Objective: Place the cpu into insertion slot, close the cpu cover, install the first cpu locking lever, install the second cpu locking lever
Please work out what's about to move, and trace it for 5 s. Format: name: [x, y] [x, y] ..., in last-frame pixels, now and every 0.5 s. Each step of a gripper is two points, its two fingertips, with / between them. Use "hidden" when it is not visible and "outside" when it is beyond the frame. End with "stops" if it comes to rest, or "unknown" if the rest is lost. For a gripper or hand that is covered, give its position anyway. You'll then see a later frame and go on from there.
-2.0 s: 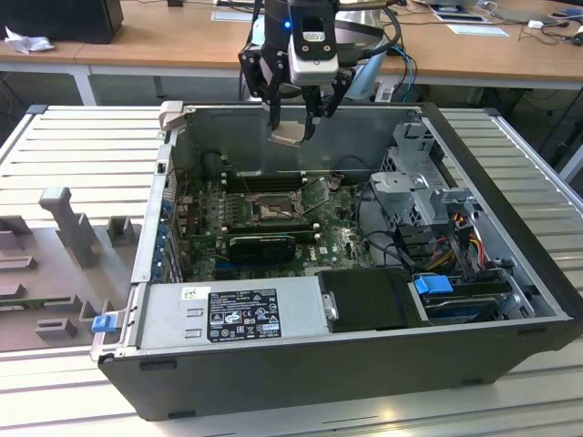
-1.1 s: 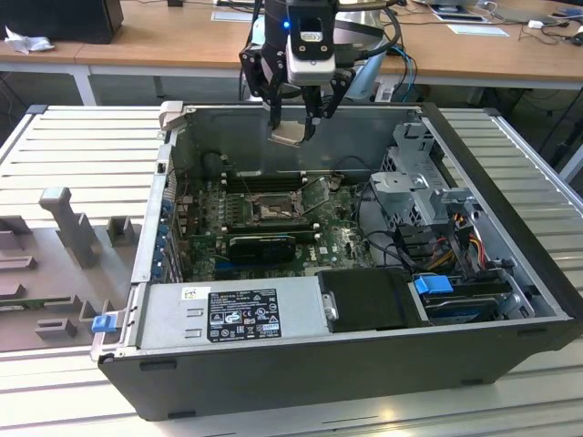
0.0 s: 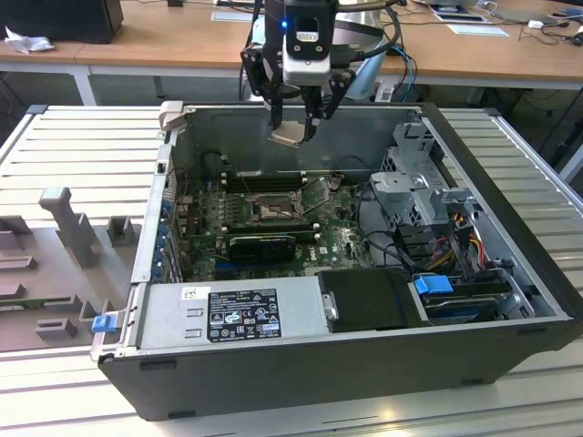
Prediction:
gripper: [307, 138]/[278, 128] [307, 138]/[279, 128] [307, 139]/[280, 128] [307, 140]/[281, 128] [307, 141]/[282, 128] [307, 142]/[283, 128] [307, 142]/[284, 128] [307, 143]/[285, 129] [307, 146]/[287, 130] [306, 151]/[289, 134] [305, 153]/[290, 135]

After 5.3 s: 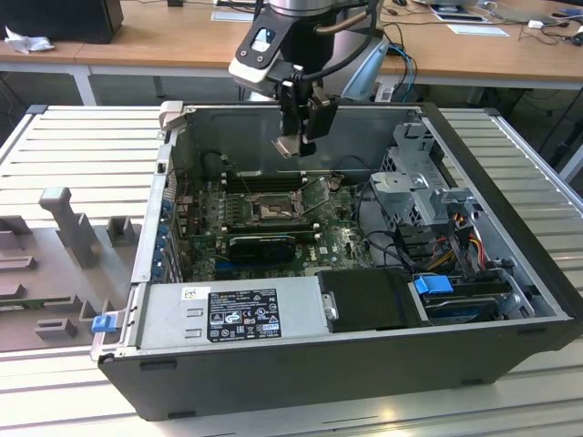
silver CPU chip: [293, 145] [294, 147] [294, 148] [295, 148] [295, 149] [296, 150] [296, 152] [296, 154] [296, 156] [295, 158] [295, 162]
gripper: [305, 154]/[291, 137] [304, 157]/[293, 139] [303, 158]/[294, 139] [302, 159]/[296, 140] [302, 160]/[297, 141] [300, 161]/[299, 142] [300, 163]/[298, 144] [300, 166]/[298, 147] [300, 168]/[298, 149] [299, 170]/[298, 151] [298, 174]/[297, 154]

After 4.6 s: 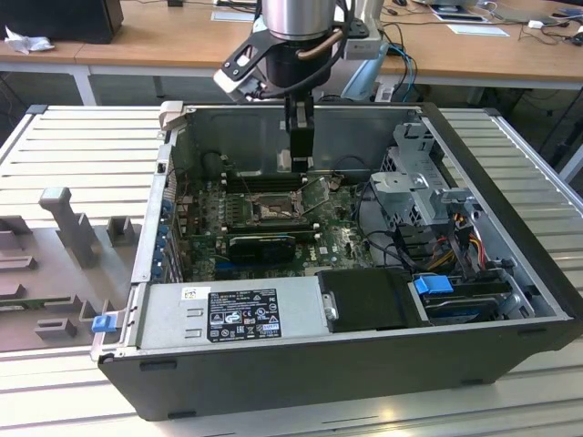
silver CPU chip: [295, 159] [295, 162] [294, 165] [293, 168] [293, 171] [292, 173] [292, 175] [291, 179] [291, 181] [289, 183] [286, 187]
gripper: [299, 171]/[297, 152] [298, 174]/[297, 155] [297, 178]/[296, 158] [297, 181]/[295, 162] [297, 183]/[295, 164] [297, 184]/[295, 165] [296, 186]/[294, 167] [295, 189]/[294, 170] [294, 193]/[292, 173] [293, 195]/[292, 176] [290, 199]/[288, 180]

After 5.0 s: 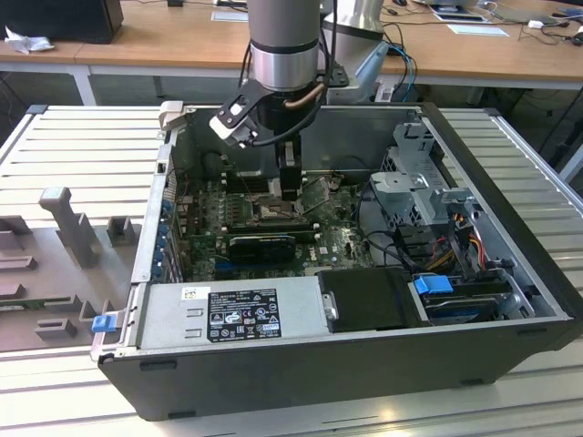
silver CPU chip: [286, 187] [285, 192] [283, 197] [281, 199] [279, 201] [277, 202] stops
gripper: [290, 199]/[288, 180] [288, 203]/[287, 184] [287, 207]/[286, 188] [284, 209]/[283, 190] [280, 211]/[279, 193] [278, 213]/[277, 195] [278, 215]/[277, 197] [279, 216]/[277, 198] [278, 218]/[277, 200] [278, 219]/[277, 198] [279, 216]/[277, 195]

